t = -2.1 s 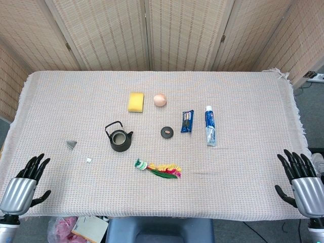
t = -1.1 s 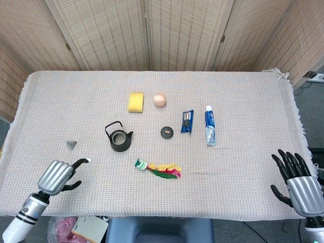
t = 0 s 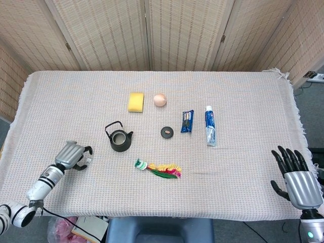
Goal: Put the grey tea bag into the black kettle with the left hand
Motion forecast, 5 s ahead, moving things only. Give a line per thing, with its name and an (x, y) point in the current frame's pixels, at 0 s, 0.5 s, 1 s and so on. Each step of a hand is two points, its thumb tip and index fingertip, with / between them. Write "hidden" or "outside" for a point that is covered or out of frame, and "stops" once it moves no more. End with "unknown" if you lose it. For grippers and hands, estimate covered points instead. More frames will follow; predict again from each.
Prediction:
grey tea bag: (71, 144) (71, 144) (71, 144) (71, 144) (71, 144) (71, 144) hidden (94, 152) (110, 148) (115, 142) (117, 140)
left robot hand: (86, 166)/(91, 154) (86, 166)/(90, 155) (86, 164)/(89, 156) (87, 164)/(89, 157) (87, 163)/(88, 159) (86, 161)/(87, 158) (86, 154)/(87, 150) (92, 142)/(93, 138) (100, 136)/(102, 131) (107, 131)/(109, 127) (109, 128)/(112, 124)
right robot hand: (271, 181)/(272, 151) (271, 181)/(271, 150) (272, 180)/(272, 149) (271, 179)/(272, 149) (271, 179)/(271, 149) (270, 180)/(270, 150) (271, 181)/(271, 150) (273, 180)/(275, 149) (277, 178)/(280, 147) (281, 177)/(286, 146) (284, 176)/(290, 145)

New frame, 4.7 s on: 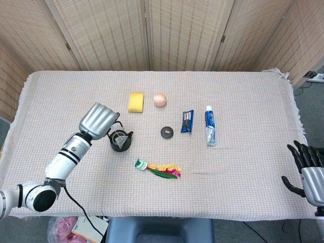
grey tea bag: (121, 141) (115, 139) (116, 139) (117, 139) hidden (119, 139) stops
left robot hand: (109, 130)/(112, 125) (109, 127)/(111, 123) (115, 127)/(118, 123) (124, 131)/(128, 126) (138, 149)/(151, 137) (135, 163)/(156, 142) (112, 153)/(121, 137) (109, 155)/(120, 139) (109, 155)/(120, 140) (110, 154)/(121, 140) (114, 153)/(124, 141)
right robot hand: (283, 177)/(288, 145) (285, 176)/(291, 145) (287, 176)/(294, 144) (289, 175)/(297, 143) (289, 176)/(296, 145) (289, 178)/(296, 147) (287, 180)/(293, 149) stops

